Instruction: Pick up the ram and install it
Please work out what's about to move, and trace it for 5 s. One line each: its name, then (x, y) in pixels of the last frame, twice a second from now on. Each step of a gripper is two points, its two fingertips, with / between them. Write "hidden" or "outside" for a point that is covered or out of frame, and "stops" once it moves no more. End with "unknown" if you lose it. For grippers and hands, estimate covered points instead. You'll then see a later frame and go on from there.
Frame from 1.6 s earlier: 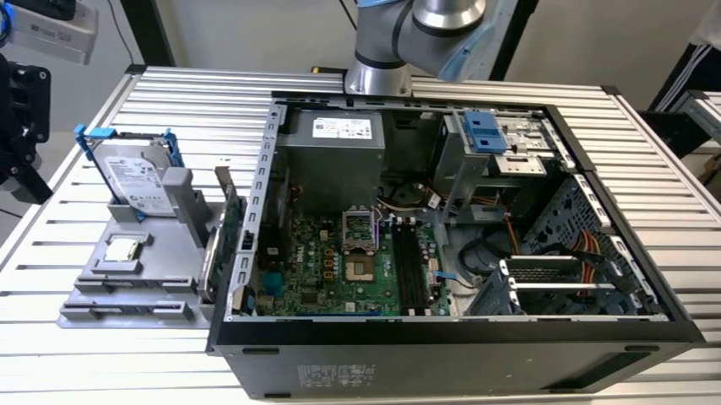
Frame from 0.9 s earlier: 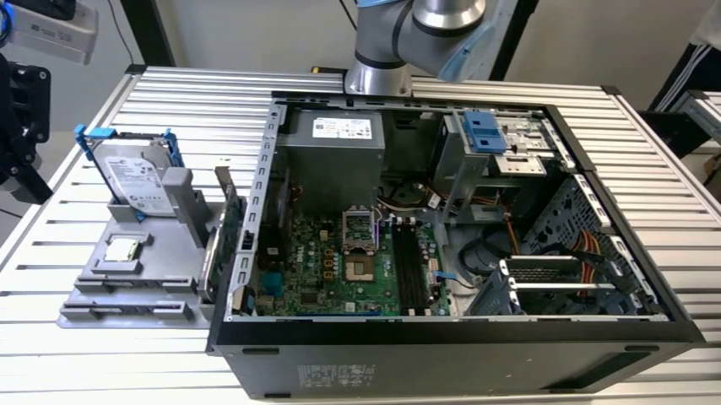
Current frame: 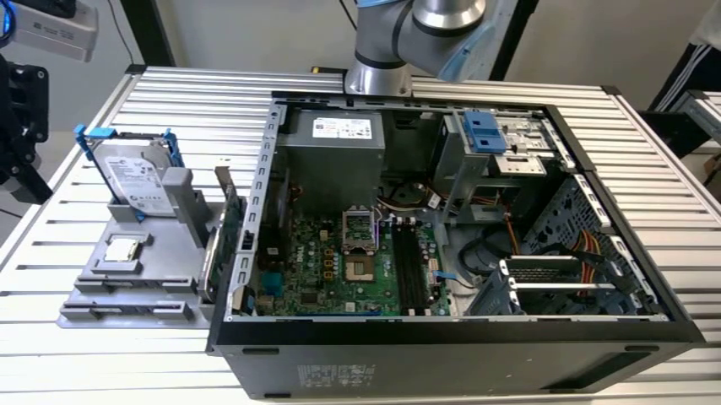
gripper: (39, 197)/(39, 197) (38, 197)/(38, 197) (38, 197)/(38, 197) (59, 152)/outside (59, 152)/outside (59, 153)/outside (60, 157)/(5, 234) (65, 162)/(13, 239) (70, 169)/(19, 245) (75, 174)/(27, 249) (76, 175)/(29, 250)

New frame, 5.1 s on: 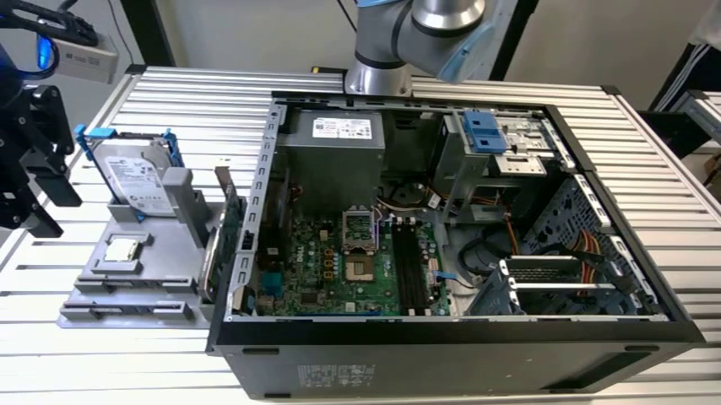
gripper: (77, 176)/(29, 250) (80, 178)/(33, 253) (84, 182)/(39, 256) (86, 185)/(42, 259) (88, 188)/(45, 261) (89, 189)/(46, 262) (89, 189)/(46, 262) (90, 191)/(47, 264) stops

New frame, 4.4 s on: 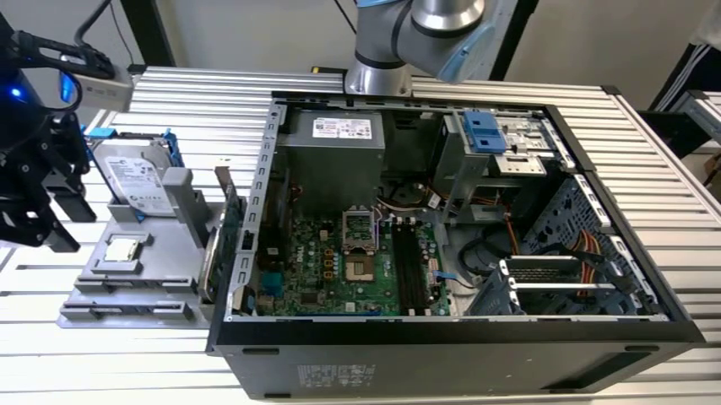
gripper: (91, 193)/(49, 266) (92, 194)/(50, 266) (92, 194)/(51, 267) (93, 195)/(52, 268) (94, 197)/(53, 269) (95, 198)/(55, 270) (96, 199)/(56, 272) (97, 201)/(57, 273) stops

